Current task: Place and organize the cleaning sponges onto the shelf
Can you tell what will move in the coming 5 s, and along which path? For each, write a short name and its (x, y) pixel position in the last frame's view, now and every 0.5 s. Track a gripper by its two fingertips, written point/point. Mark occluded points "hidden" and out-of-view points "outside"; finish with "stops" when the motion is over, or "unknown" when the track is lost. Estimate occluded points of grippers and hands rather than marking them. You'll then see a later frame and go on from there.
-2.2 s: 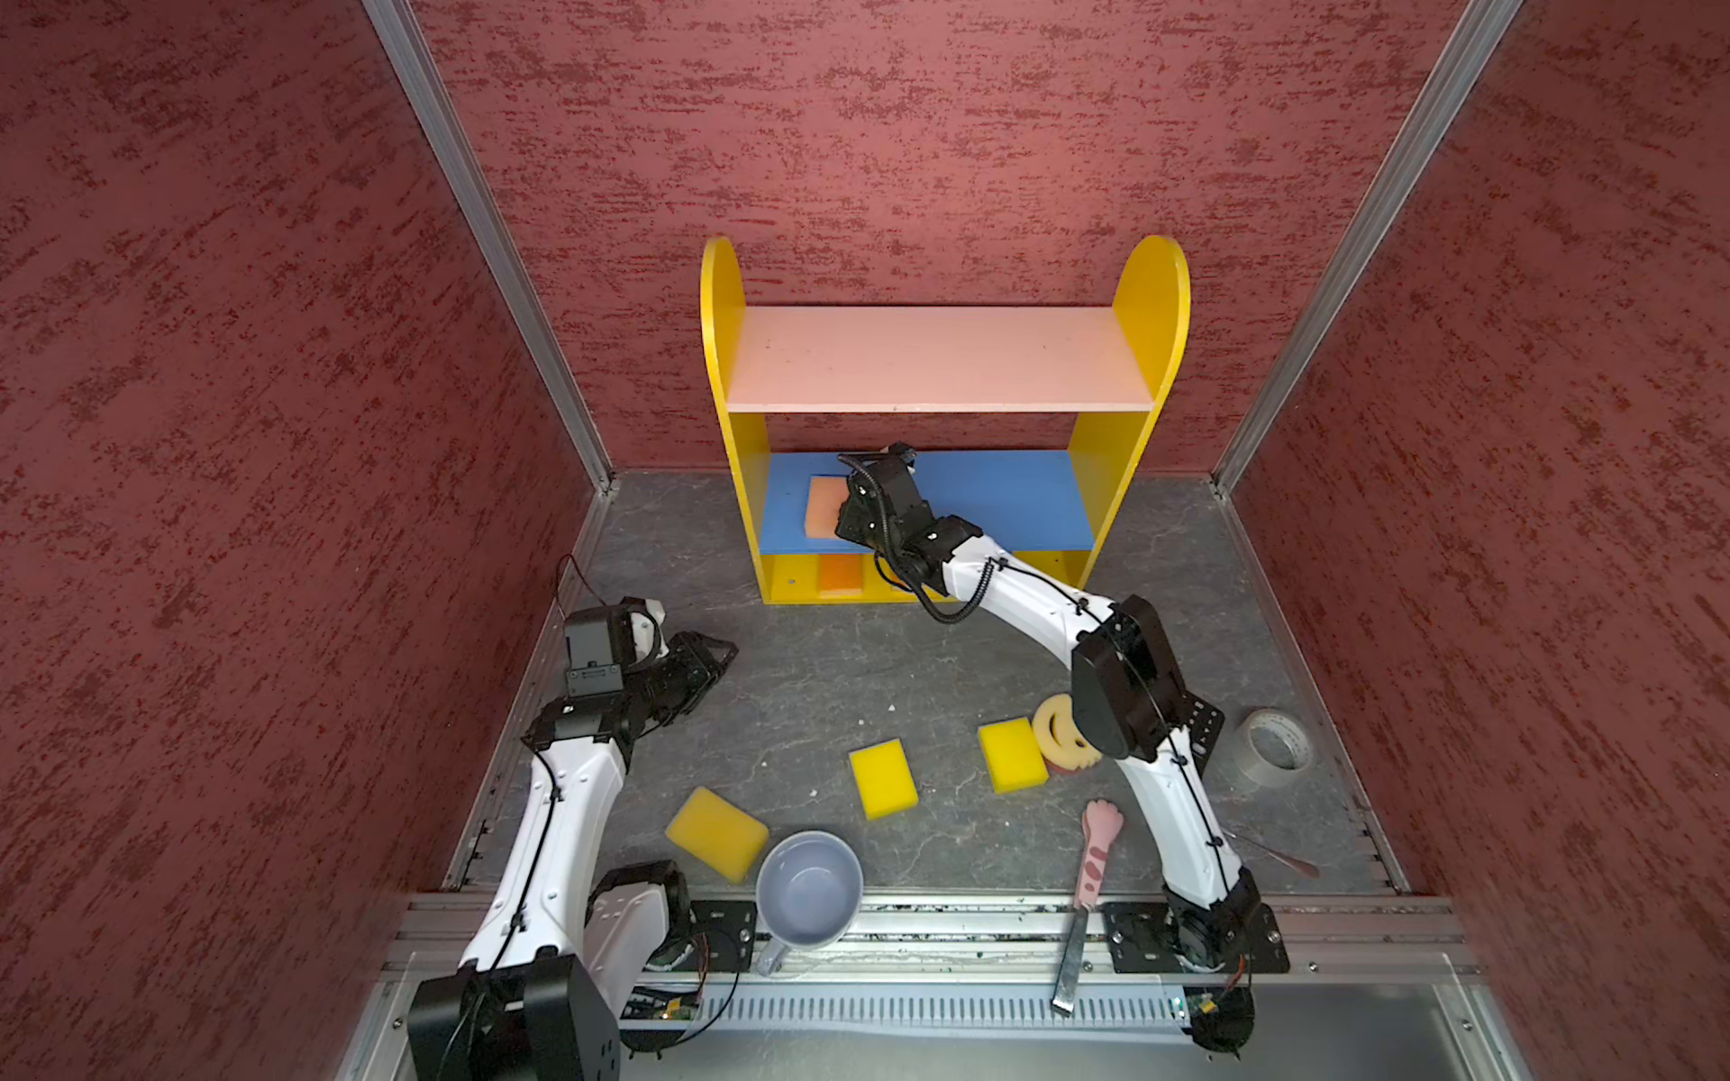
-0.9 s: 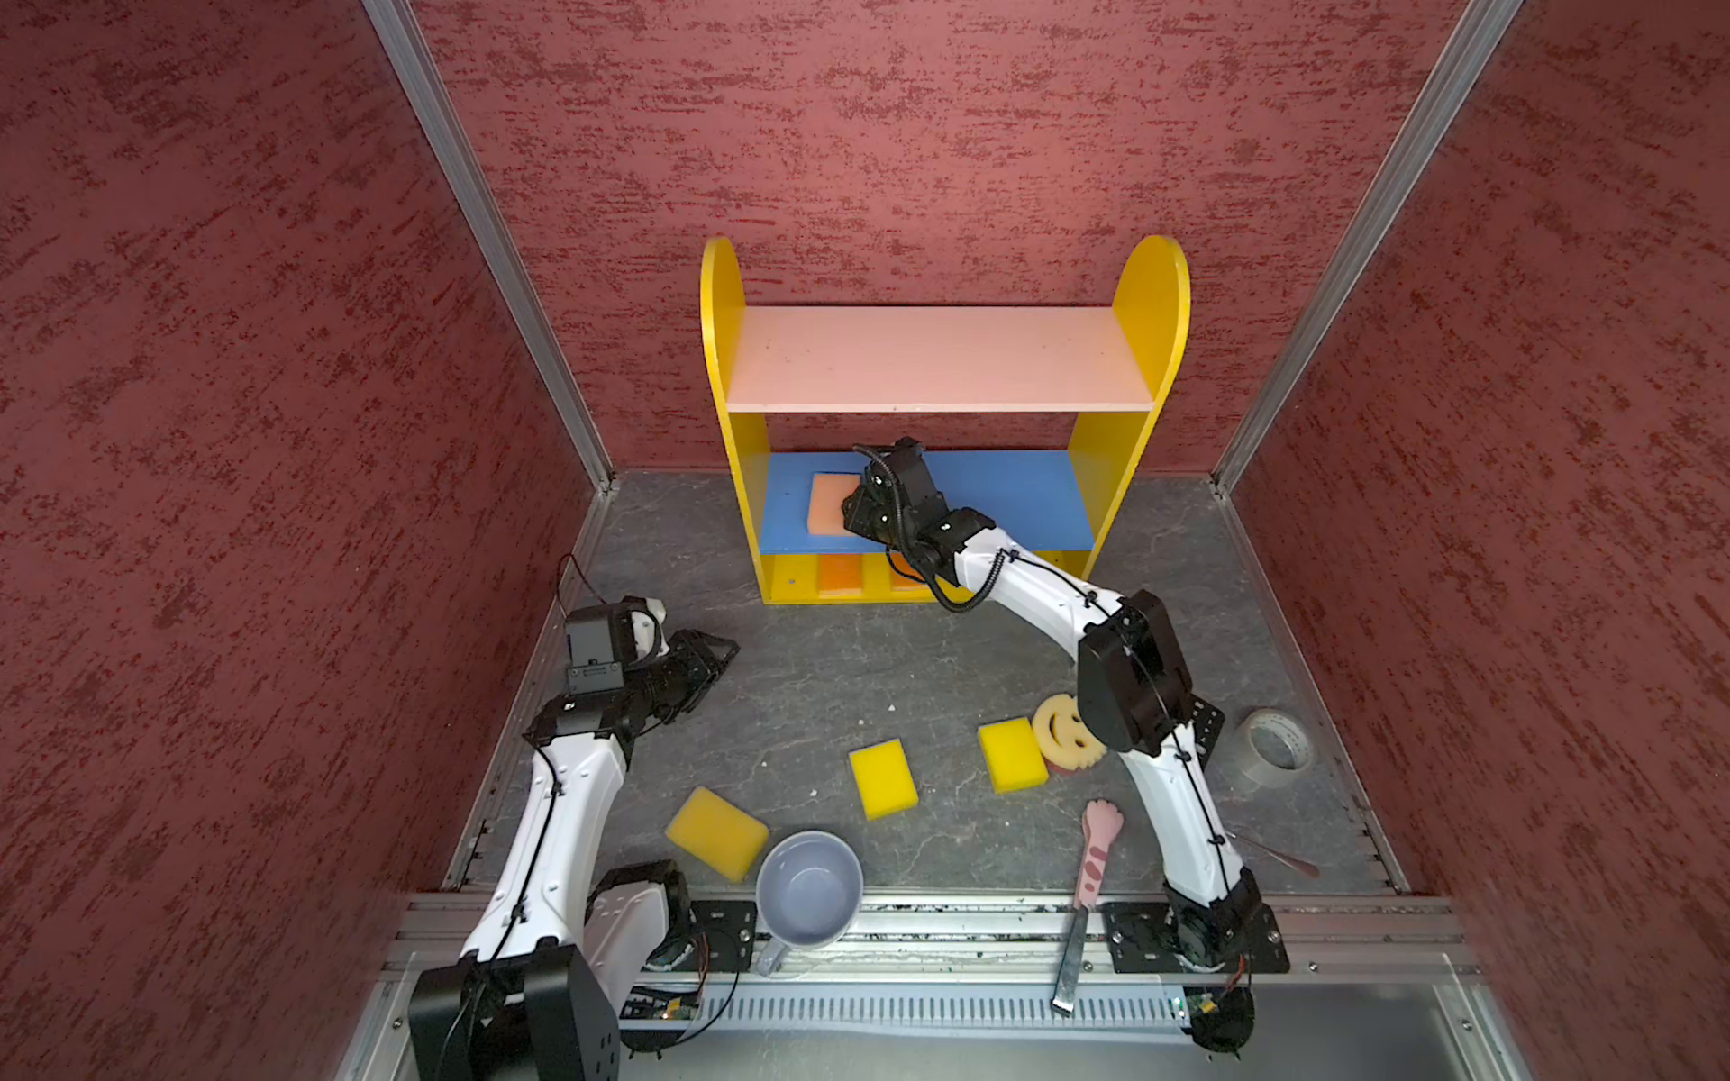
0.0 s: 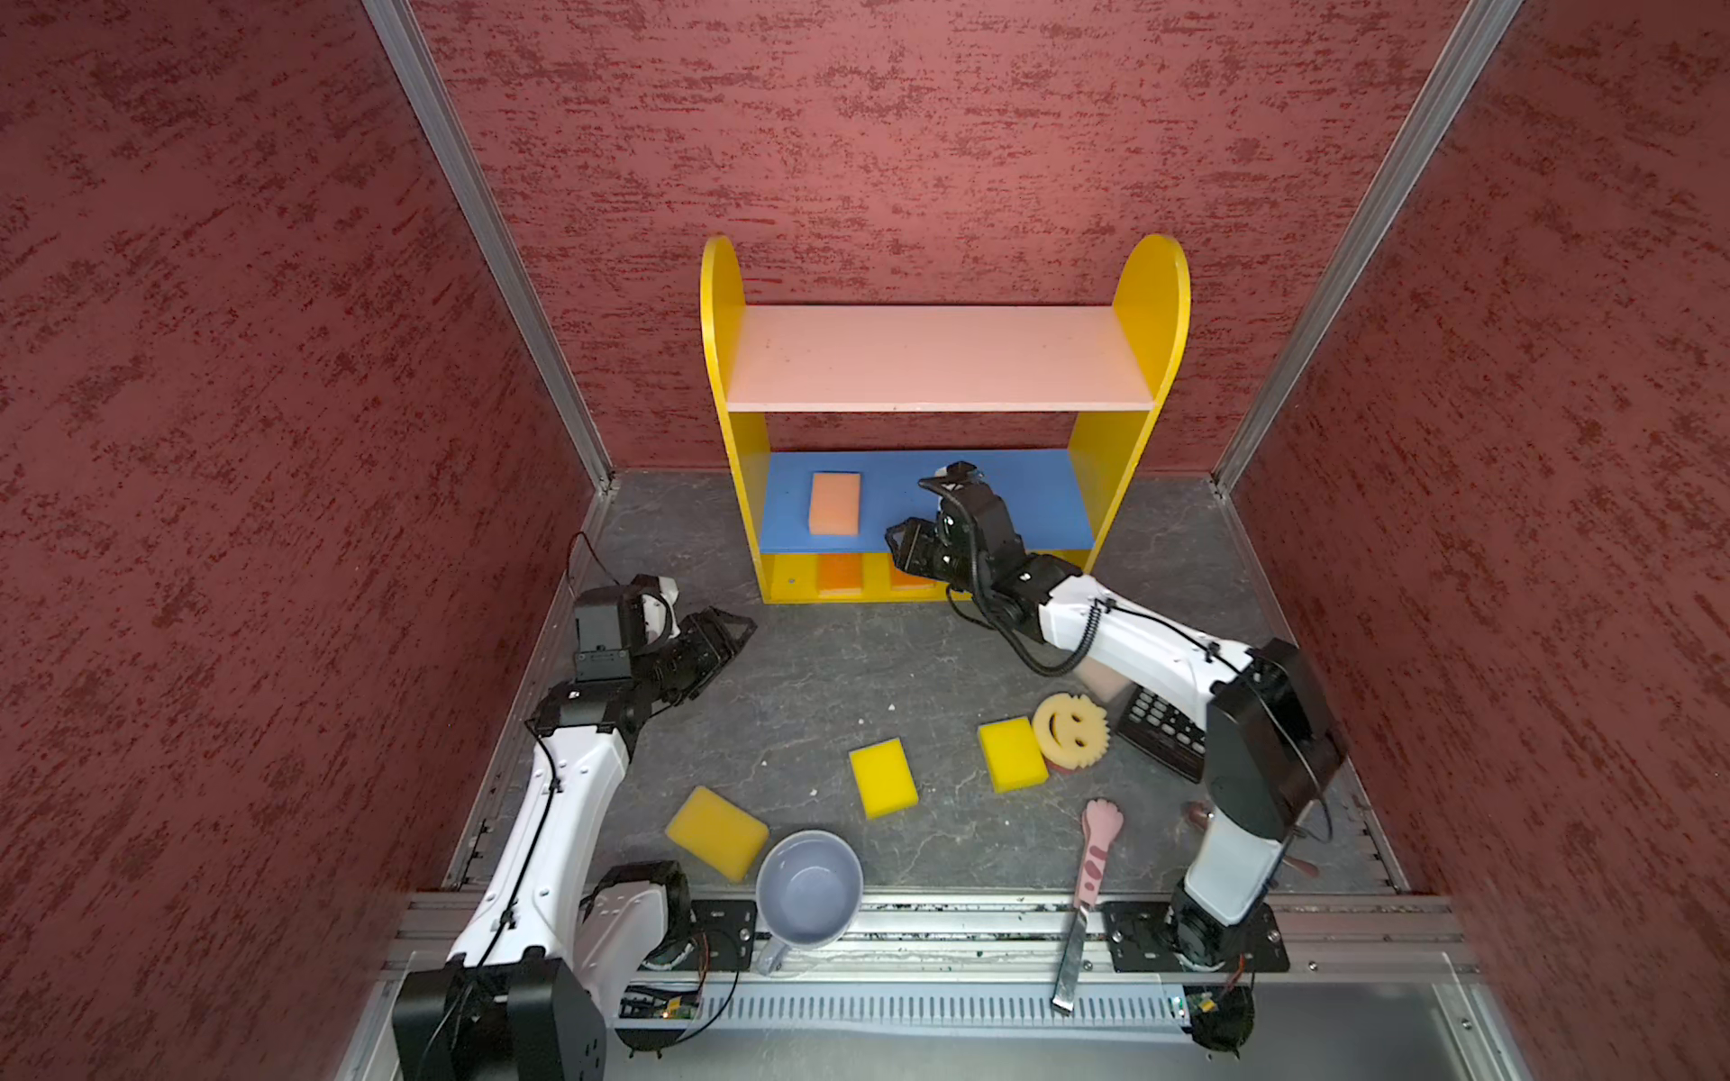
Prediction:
beige sponge: (1100, 673) hidden hidden hidden (926, 657) (921, 665) (917, 632) (921, 521) (916, 498) stops
robot's left gripper: (729, 651)/(754, 625) (715, 607)/(757, 584) (722, 605)/(755, 584) stops
robot's right gripper: (885, 536)/(909, 541) (1023, 616)/(1057, 626) (1081, 650)/(1109, 666) (1001, 651)/(1026, 664) (903, 669)/(929, 675) (922, 681)/(950, 684) (930, 665)/(931, 665) (937, 518)/(937, 518) (926, 516)/(931, 516) (922, 513)/(933, 512) (922, 511)/(943, 510)

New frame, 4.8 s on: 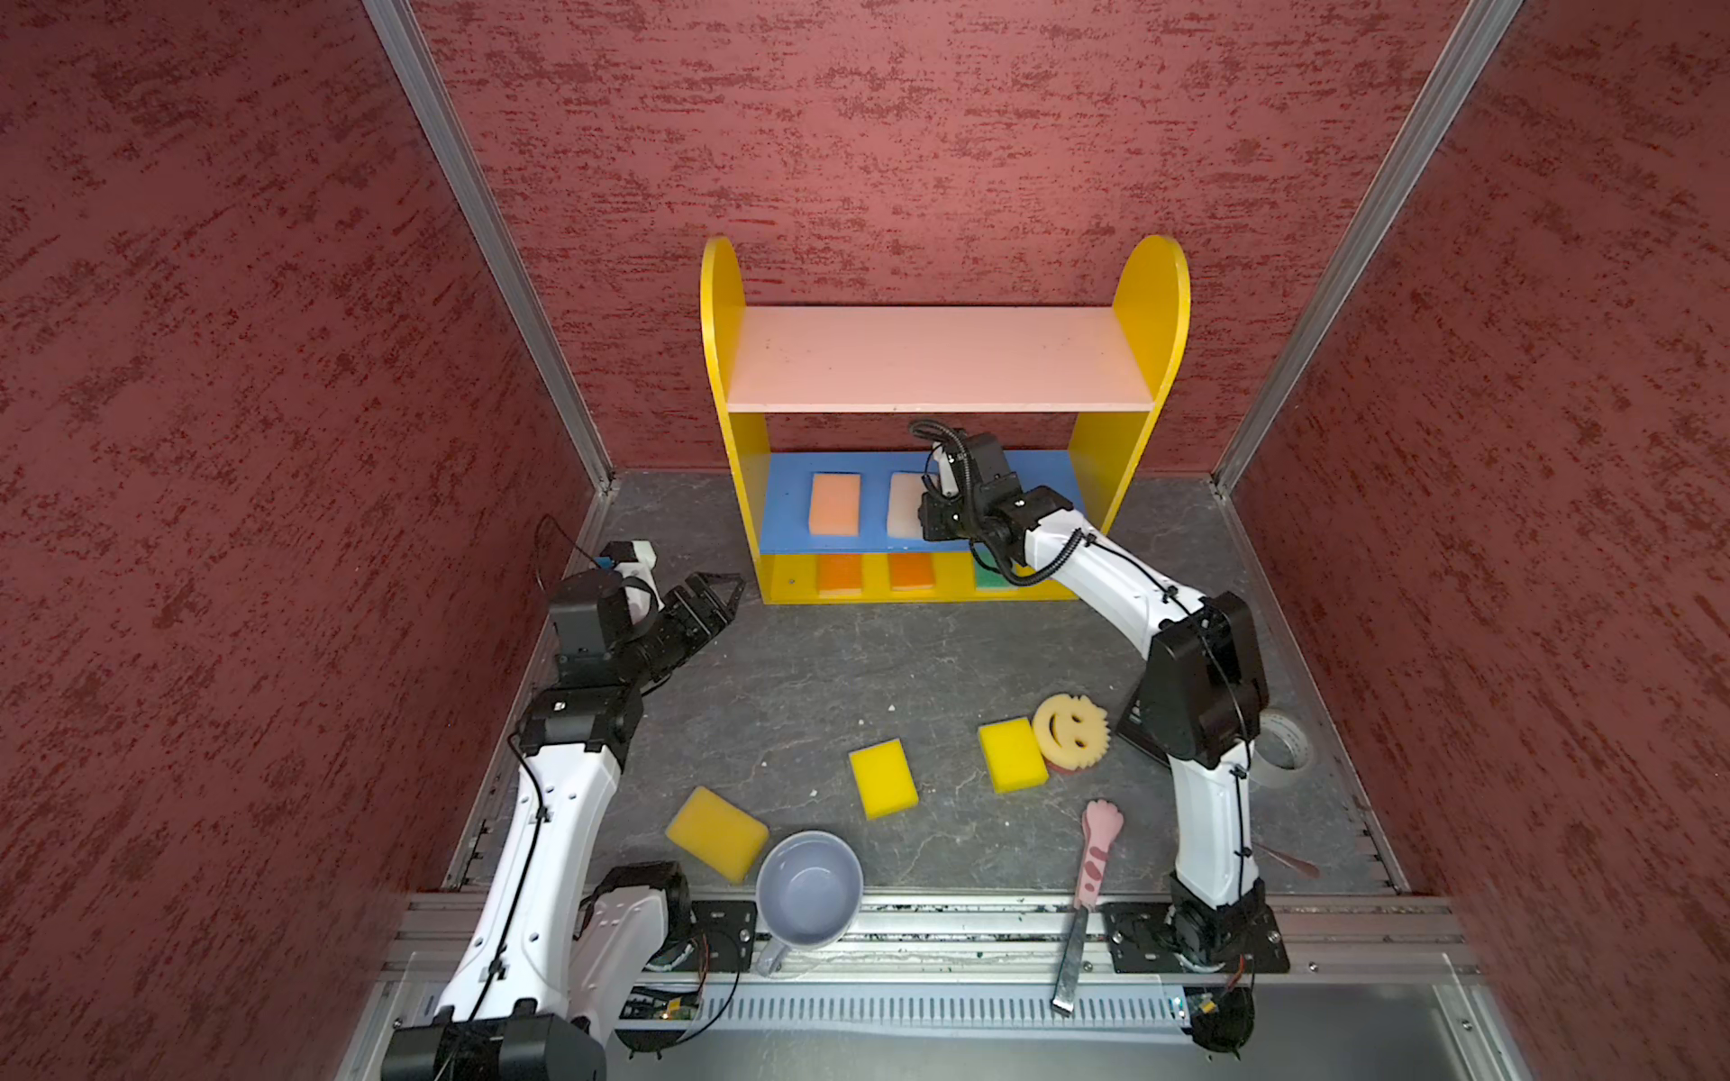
robot's right gripper: (923, 512)/(939, 511) (920, 509)/(946, 507) (922, 510)/(939, 508) (924, 512)/(936, 510) (922, 513)/(938, 508) (922, 511)/(941, 506) (925, 506)/(946, 500) (944, 516)/(944, 516) (931, 539)/(931, 539) stops

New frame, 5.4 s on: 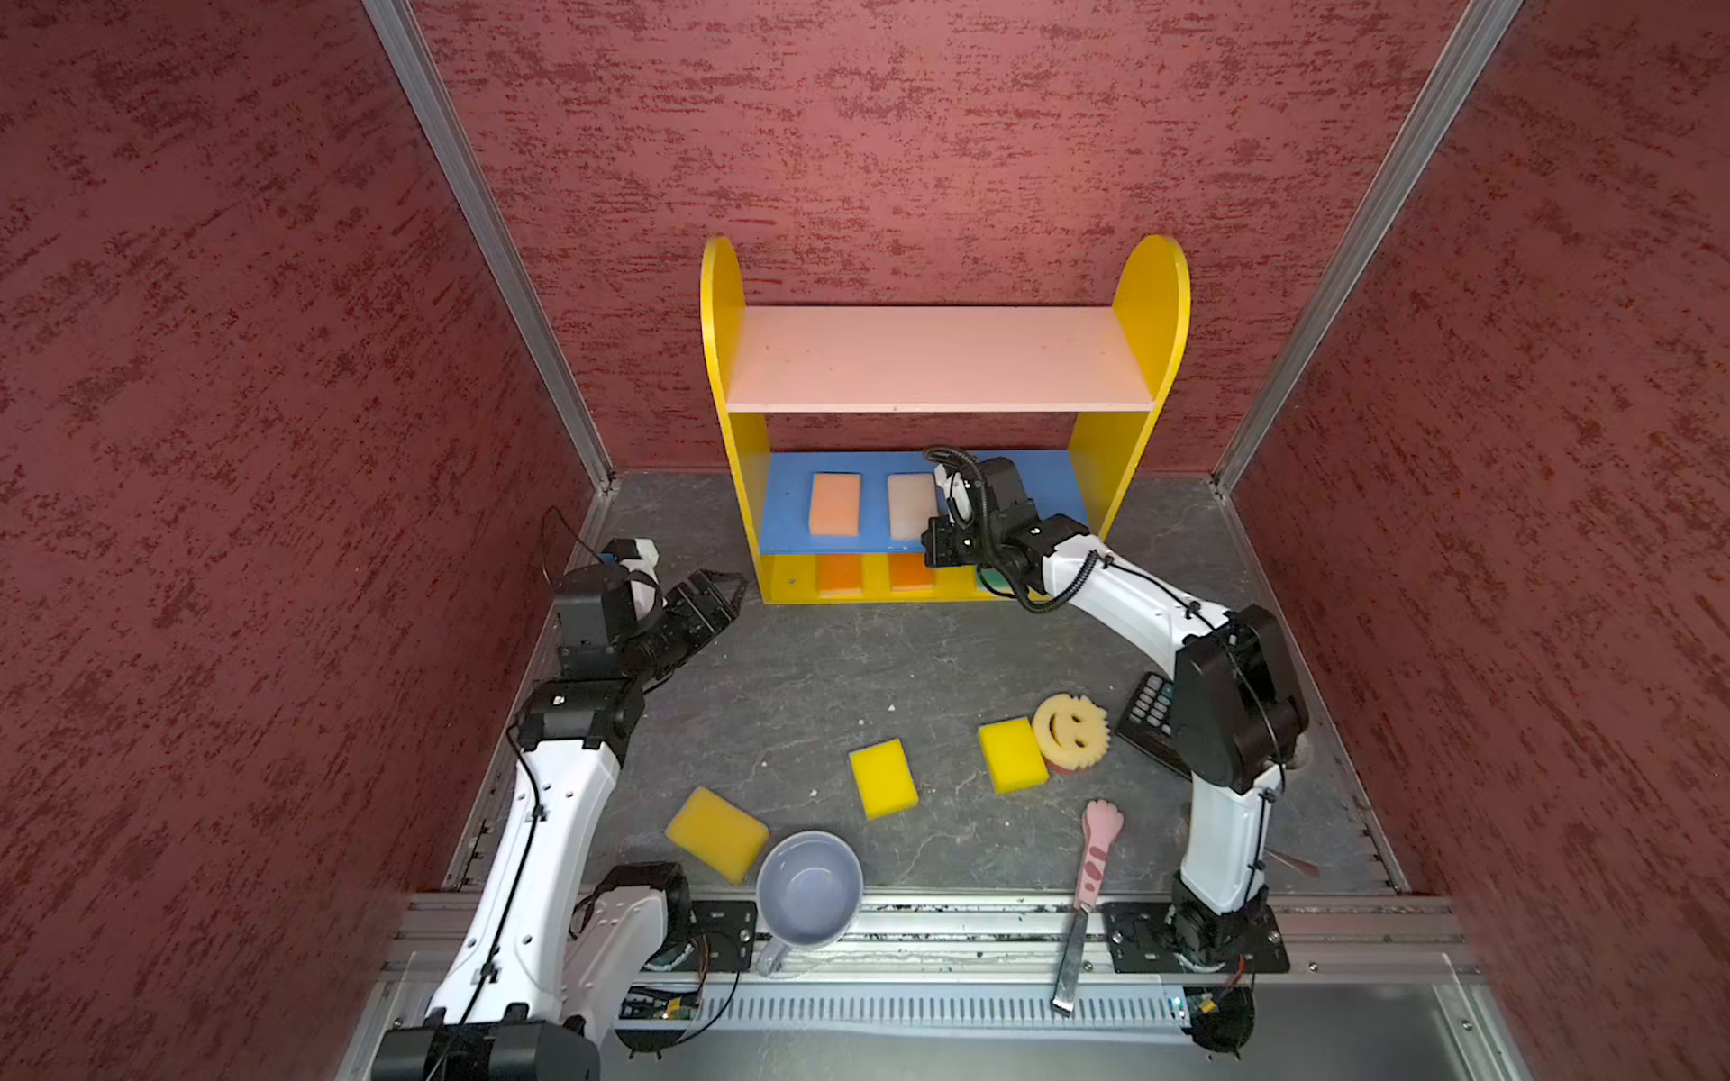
mustard yellow rectangular sponge: (716, 832) (716, 832) (716, 832) (716, 832) (716, 832) (716, 832) (716, 832) (716, 832) (726, 821) (752, 792) (800, 715)
robot's left gripper: (710, 610)/(744, 580) (710, 610)/(744, 580) (721, 618)/(751, 591) (764, 661)/(795, 632) (774, 671)/(806, 641) (777, 667)/(810, 638) (708, 693)/(748, 656) (677, 768)/(736, 726) (706, 835)/(755, 804) (748, 783)/(760, 775) (822, 667)/(839, 660)
robot's right gripper: (924, 538)/(924, 538) (936, 567)/(936, 567) (919, 729)/(928, 726) (896, 768)/(922, 757) (898, 778)/(923, 768) (882, 780)/(907, 770) (869, 751)/(898, 737) (866, 732)/(898, 714) (874, 726)/(905, 709) (886, 726)/(918, 710) (893, 711)/(925, 697)

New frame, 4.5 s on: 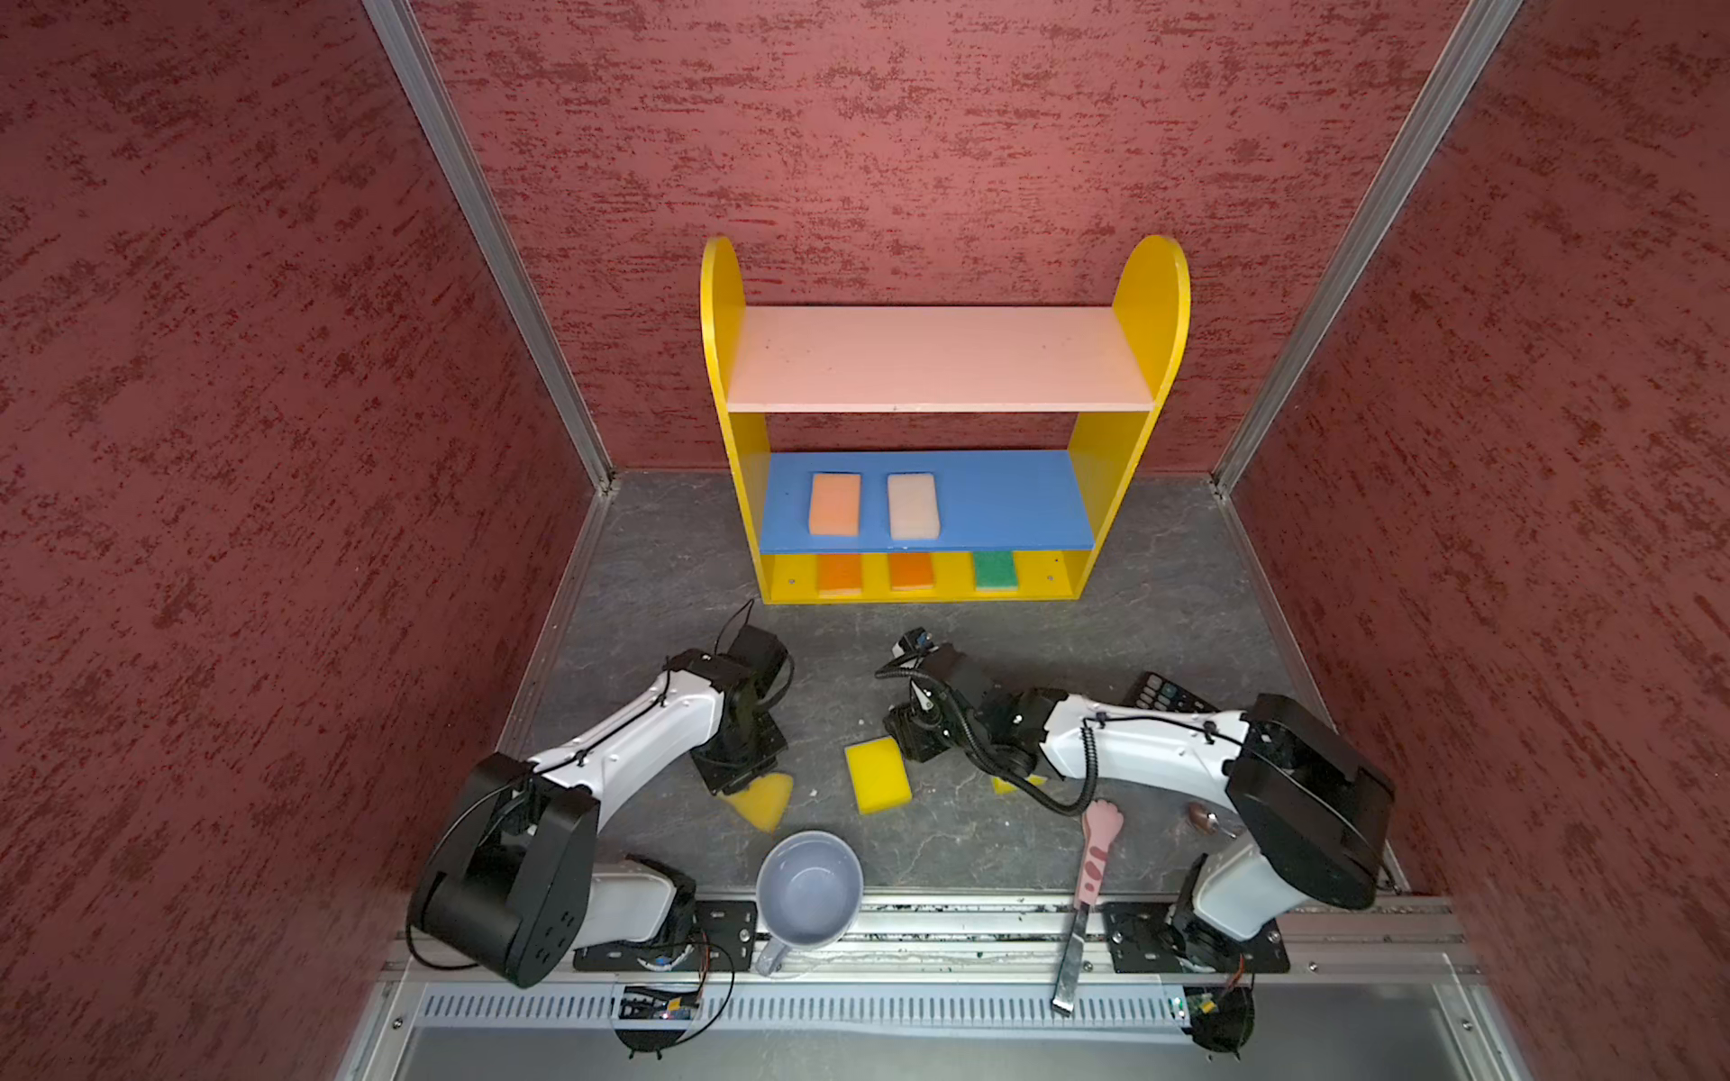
mustard yellow rectangular sponge: (752, 792) (800, 715) (821, 682) (819, 681) (833, 662) (869, 624) (956, 545) (1002, 502) stops
robot's left gripper: (747, 783)/(760, 775) (822, 667)/(839, 660) (833, 652)/(866, 639) (703, 673)/(731, 646) (689, 683)/(715, 654) (696, 673)/(721, 644) stops
robot's right gripper: (886, 726)/(918, 710) (893, 711)/(925, 697) (889, 700)/(921, 689) (826, 685)/(856, 674) (831, 694)/(834, 693) (892, 627)/(893, 627) (1000, 561)/(1002, 561) (1010, 513)/(1012, 513) (1004, 515)/(1005, 514) (1002, 516)/(1014, 515) (1001, 516)/(1028, 513)

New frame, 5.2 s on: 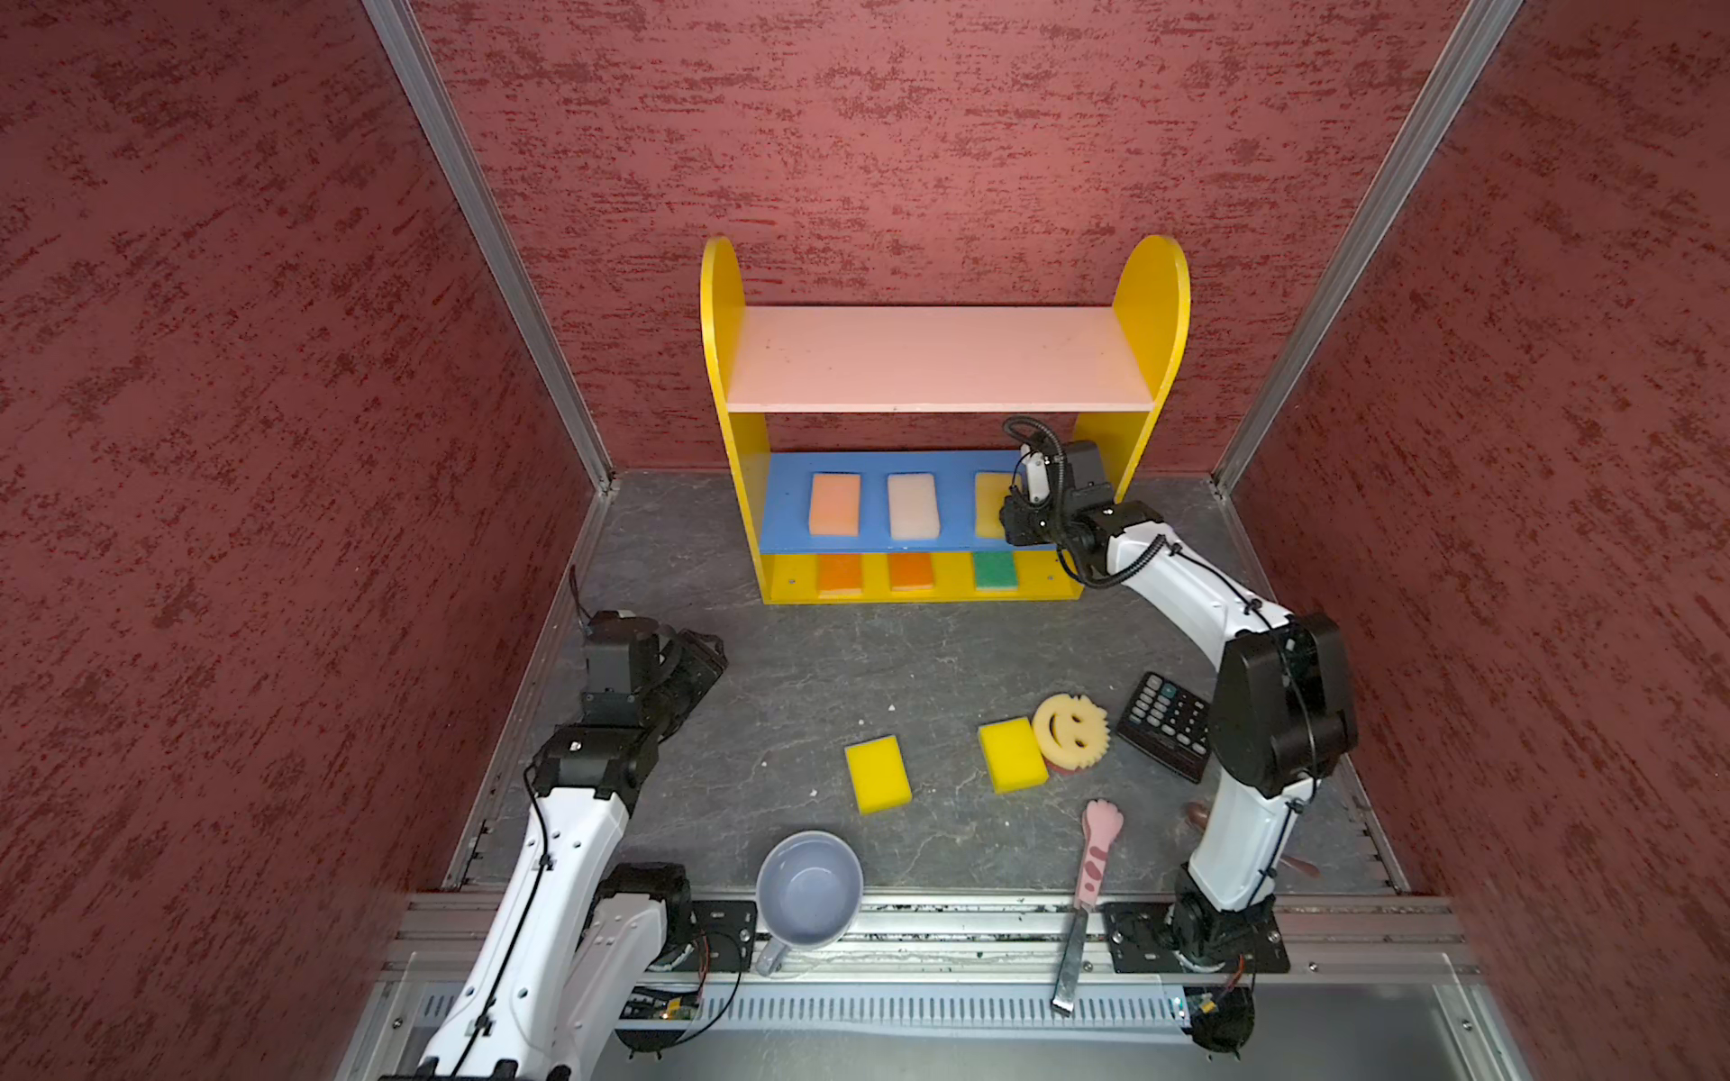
bright yellow square sponge: (878, 776) (878, 776) (878, 776) (878, 776) (878, 776) (878, 776) (878, 776) (878, 776) (874, 770) (858, 697) (853, 506)
robot's left gripper: (694, 671)/(718, 640) (697, 666)/(721, 635) (697, 666)/(722, 635) (698, 667)/(723, 636) (700, 667)/(724, 636) (702, 666)/(726, 636) (703, 666)/(730, 634) (698, 607)/(745, 575) (714, 581)/(738, 560) (736, 575)/(761, 561) (712, 505)/(753, 498)
robot's right gripper: (1002, 515)/(1032, 512) (1011, 518)/(1037, 518) (1007, 552)/(1007, 552) (1008, 544)/(1008, 544) (1015, 541)/(1015, 541) (1018, 536)/(1018, 536) (1001, 596)/(1017, 598) (906, 733)/(936, 722) (889, 783)/(912, 776) (859, 728)/(859, 728) (881, 498)/(881, 498)

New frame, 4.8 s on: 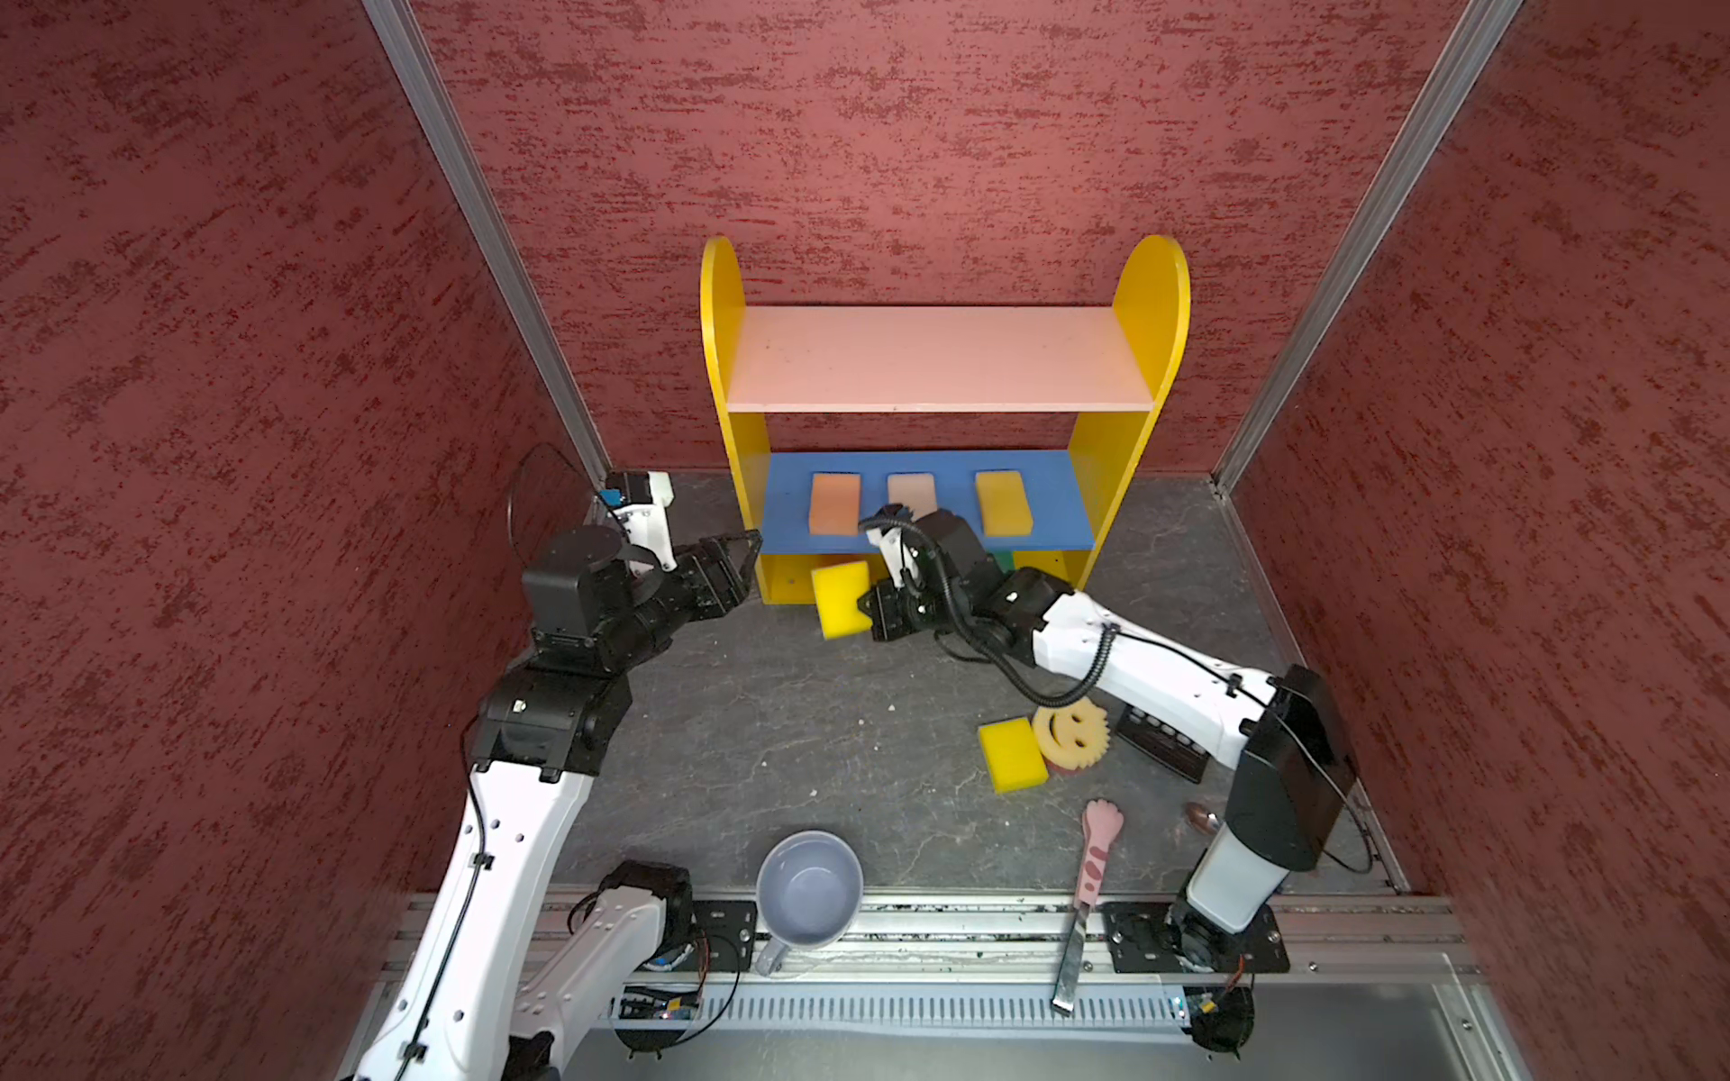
bright yellow square sponge: (843, 600) (868, 366) (856, 310) (856, 334) (848, 344) stops
robot's left gripper: (721, 545)/(758, 536) (730, 414)/(775, 412) (808, 281)/(865, 286) (827, 322)/(882, 327) (791, 306)/(850, 307) (771, 319)/(826, 313) (764, 356)/(814, 347) (770, 349)/(818, 336) (784, 342)/(822, 325) (812, 345)/(836, 334) (808, 346)/(825, 339)
robot's right gripper: (860, 604)/(860, 604) (897, 363)/(897, 363) (873, 324)/(873, 324) (858, 351)/(858, 351) (857, 359)/(857, 359) (854, 360)/(870, 358) (850, 354)/(881, 351) (861, 351)/(883, 349) (865, 353)/(877, 352) stops

